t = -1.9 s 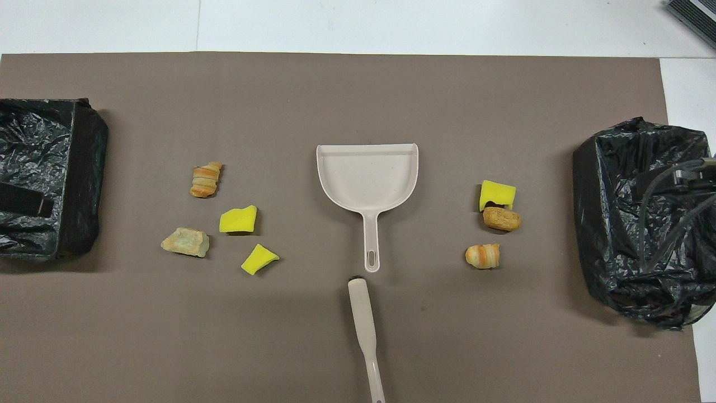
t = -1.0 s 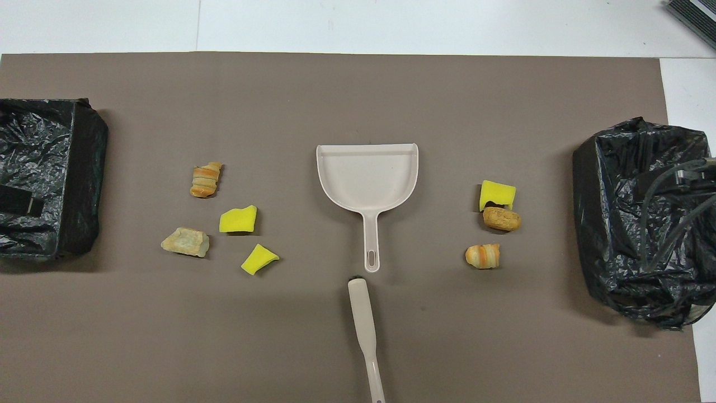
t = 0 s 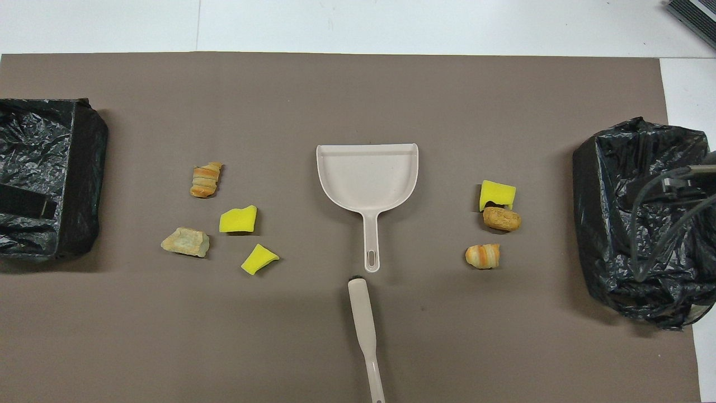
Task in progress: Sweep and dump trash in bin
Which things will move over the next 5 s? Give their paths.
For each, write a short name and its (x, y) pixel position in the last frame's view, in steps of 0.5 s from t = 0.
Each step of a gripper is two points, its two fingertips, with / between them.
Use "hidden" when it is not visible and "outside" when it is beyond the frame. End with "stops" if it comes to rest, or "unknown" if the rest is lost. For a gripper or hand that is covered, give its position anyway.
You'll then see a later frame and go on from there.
beige dustpan: (368, 190) (368, 190) (368, 190) (368, 190) (368, 190) (368, 190) (368, 190) (367, 191) (367, 192) (419, 160) (454, 147)
robot's left gripper: (45, 209)/outside (49, 211)/outside (51, 216)/outside (53, 216)/outside (55, 219)/outside (66, 229)/outside (66, 228)/outside (67, 231)/outside (68, 232)/outside (82, 239)/(14, 225) (258, 296)/(201, 287)
robot's right gripper: (686, 203)/(626, 202) (664, 200)/(606, 201) (580, 208)/(530, 214) (508, 217)/(459, 217) (444, 221)/(397, 218) (394, 221)/(350, 219) (380, 229)/(357, 228) (373, 241)/(355, 240) (392, 233)/(377, 232) (462, 207)/(446, 210) (529, 188)/(516, 196)

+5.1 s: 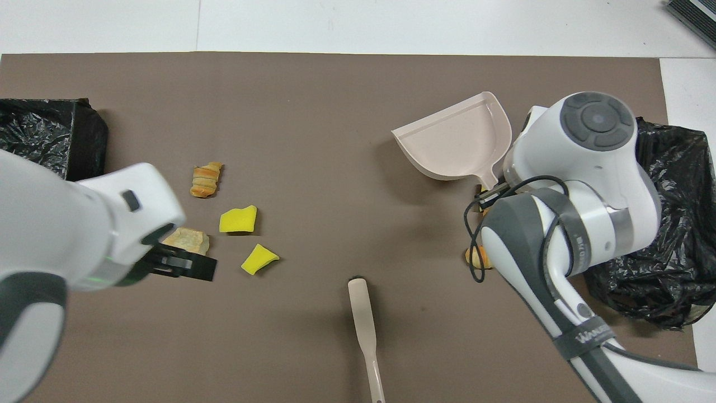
beige dustpan: (460, 146) (480, 158) (478, 171) (465, 198) (445, 212) (415, 222) (395, 222) (370, 221) stops
beige hand brush: (366, 341) (366, 341) (366, 341) (366, 341) (355, 330) (294, 285) (213, 242) (123, 217) (134, 241) (176, 258) (236, 270)
pale bread chunk: (186, 242) (186, 242) (186, 242) (186, 242) (186, 242) (186, 242) hidden (186, 242) (186, 242) (213, 238) (261, 237)
larger yellow sponge piece: (238, 219) (238, 219) (238, 219) (238, 219) (238, 219) (238, 219) (238, 219) (238, 219) (238, 219) (248, 213) (269, 204)
smaller yellow sponge piece: (260, 260) (260, 260) (260, 260) (260, 260) (260, 260) (260, 260) (260, 260) (260, 260) (260, 260) (260, 260) (280, 264)
robot's left gripper: (283, 311)/(227, 302) (362, 359)/(311, 359) (394, 374)/(351, 377) (385, 374)/(358, 376) (369, 366)/(357, 366) (295, 307)/(282, 306) (188, 252)/(175, 250) (104, 249)/(91, 246) (127, 270)/(114, 269) (203, 285)/(190, 285) (286, 296)/(274, 298)
robot's right gripper: (537, 187)/(525, 196) (554, 187)/(546, 199) (552, 185)/(551, 200) (535, 182)/(537, 198) (516, 188)/(519, 203) (475, 197)/(479, 213) (450, 199)/(452, 214) (419, 212)/(419, 227) (422, 212)/(422, 227) (427, 211)/(428, 225) (429, 210)/(429, 225)

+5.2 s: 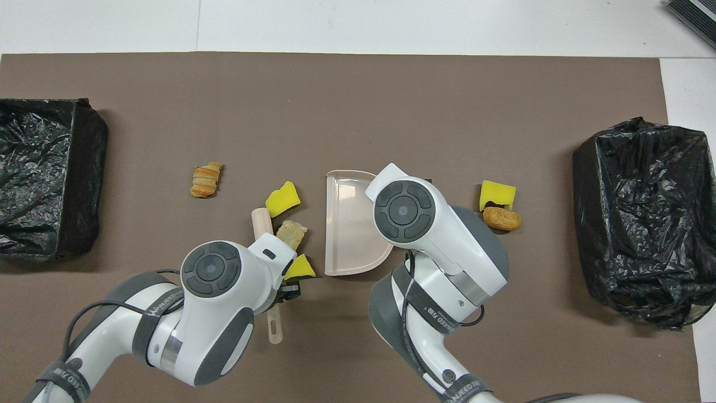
beige hand brush: (268, 275) (324, 265) (299, 245) (200, 205) (176, 195) (229, 213) (307, 243) (336, 271) (320, 291) (309, 297) (321, 279)
striped croissant piece: (206, 179) (206, 179) (206, 179) (206, 179) (213, 180) (252, 188) (330, 212) (368, 235) (373, 237) stops
pale bread chunk: (289, 237) (340, 231) (338, 231) (333, 230) (331, 229) (331, 229) (343, 238) (371, 259) (371, 263) stops
larger yellow sponge piece: (282, 198) (313, 187) (316, 188) (317, 188) (317, 188) (324, 189) (354, 195) (389, 205) stops
smaller yellow sponge piece: (299, 268) hidden (315, 263) (315, 263) (315, 263) (315, 263) (315, 263) hidden hidden (318, 262) hidden
robot's left gripper: (314, 295)/(303, 297) (339, 285)/(326, 287) (291, 257)/(278, 260) (171, 217)/(158, 218) (154, 218)/(142, 217) (234, 231)/(223, 231) (326, 275)/(314, 274) (360, 285)/(347, 286) (323, 323)/(311, 327) (332, 306)/(321, 312) (355, 274)/(343, 277)
robot's right gripper: (431, 209)/(432, 224) (446, 206)/(448, 221) stops

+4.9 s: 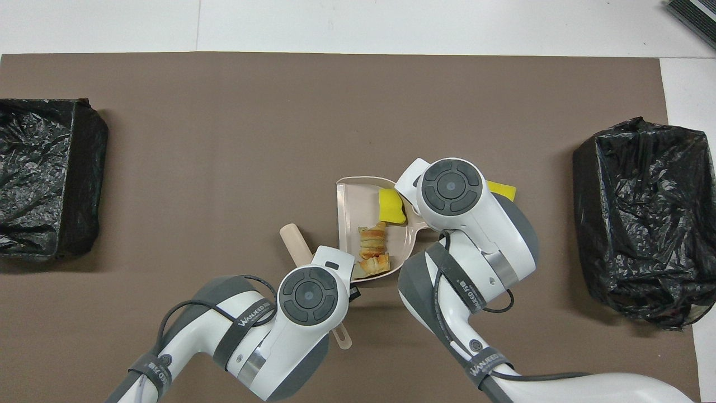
beige dustpan: (384, 227) (385, 229) (397, 229) (404, 227) (408, 227) stops
beige hand brush: (317, 285) (335, 260) (355, 206) (326, 214) (301, 234) (314, 244) (346, 265) (361, 278) (352, 272) (332, 277) (313, 288)
striped croissant piece: (374, 240) (376, 242) (388, 238) (393, 238) (399, 238) stops
pale bread chunk: (371, 265) (375, 268) (387, 264) (393, 263) (398, 264) stops
larger yellow sponge piece: (392, 206) (393, 207) (402, 206) (410, 204) (415, 205) stops
smaller yellow sponge piece: hidden hidden hidden hidden (341, 191) (347, 193) (365, 197) (379, 199) stops
robot's left gripper: (348, 281)/(337, 284) (376, 253)/(364, 256) (376, 227)/(364, 230) (350, 235)/(337, 239) (305, 257)/(293, 259) (317, 262)/(306, 261) (349, 292)/(337, 289) (367, 304)/(355, 302) (361, 295)/(348, 293) (334, 302)/(320, 301) (315, 322)/(300, 322)
robot's right gripper: (446, 211)/(449, 225) (451, 210)/(454, 224) (459, 207)/(461, 221) (471, 203)/(474, 217) stops

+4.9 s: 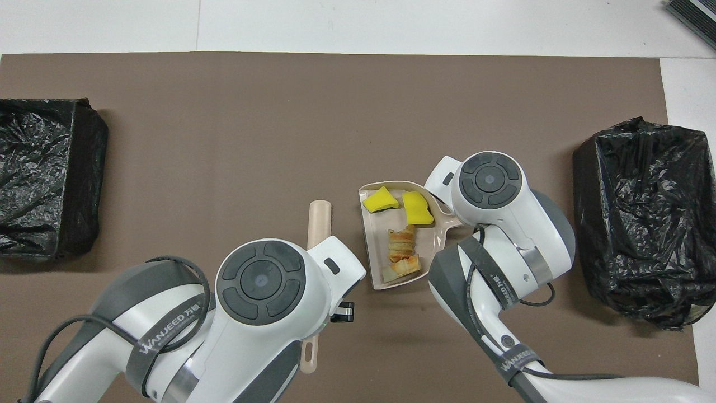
beige dustpan: (409, 232) (409, 232) (411, 232) (421, 223) (463, 193) (514, 175) (642, 181) (671, 192) (707, 212) (715, 215) (699, 203)
beige hand brush: (314, 285) (307, 296) (326, 346) (328, 359) stops
striped croissant piece: (402, 242) (402, 242) (403, 243) (412, 235) (451, 204) (499, 188) (624, 198) (657, 207) (661, 215) (624, 201) (624, 201)
pale bread chunk: (402, 268) (402, 268) (403, 268) (411, 260) (451, 232) (499, 216) (625, 227) (659, 235) (666, 241) (624, 227) (624, 227)
larger yellow sponge piece: (416, 207) (416, 207) (418, 208) (430, 202) (473, 172) (522, 154) (651, 161) (687, 171) (690, 187) (665, 191) (671, 191)
smaller yellow sponge piece: (380, 199) (380, 199) (381, 200) (393, 192) (434, 157) (483, 137) (610, 143) (643, 154) (650, 180) (630, 179) (630, 179)
robot's left gripper: (317, 319)/(303, 319) (309, 343)/(295, 343) (334, 386)/(321, 386) (337, 393)/(324, 394) (338, 394)/(326, 395) (344, 380)/(301, 383) (284, 303)/(235, 302) (190, 258)/(133, 251) (129, 244)/(64, 232) (103, 215)/(36, 204) (96, 214)/(26, 203)
robot's right gripper: (473, 208)/(476, 222) (473, 208)/(476, 222) (474, 208)/(477, 222) (488, 202)/(491, 217) (539, 178)/(540, 193) (634, 156)/(634, 172) outside outside outside outside outside

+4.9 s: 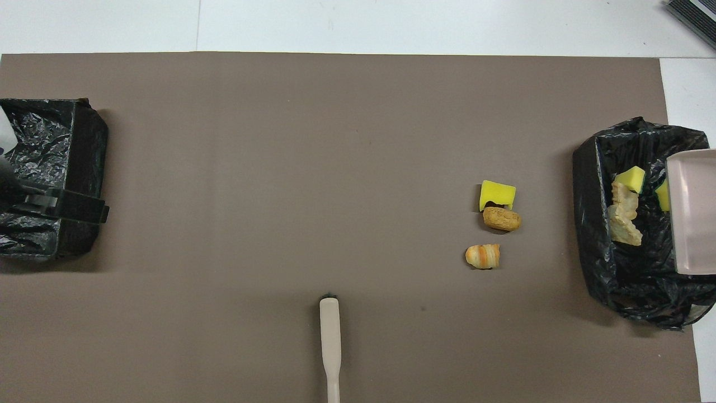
beige dustpan: (715, 210) (644, 178) (493, 159) (437, 163) (394, 174) (346, 183) (331, 187) stops
robot's left gripper: (96, 214)/(27, 203) (96, 214)/(26, 203) (80, 213)/(11, 202) (80, 213)/(11, 202) (77, 212)/(7, 201) (77, 211)/(7, 201) (79, 212)/(9, 201) (79, 212)/(10, 201) (132, 214)/(67, 202) (293, 229)/(242, 228) (348, 234)/(308, 238)
robot's right gripper: outside (702, 170)/(698, 188) (559, 191)/(550, 204) (464, 215)/(451, 223) (391, 232)/(377, 236) (347, 233)/(333, 233) (338, 239)/(324, 239) (370, 222)/(329, 223) (446, 206)/(399, 209) (477, 255)/(433, 259) (485, 302)/(441, 307)

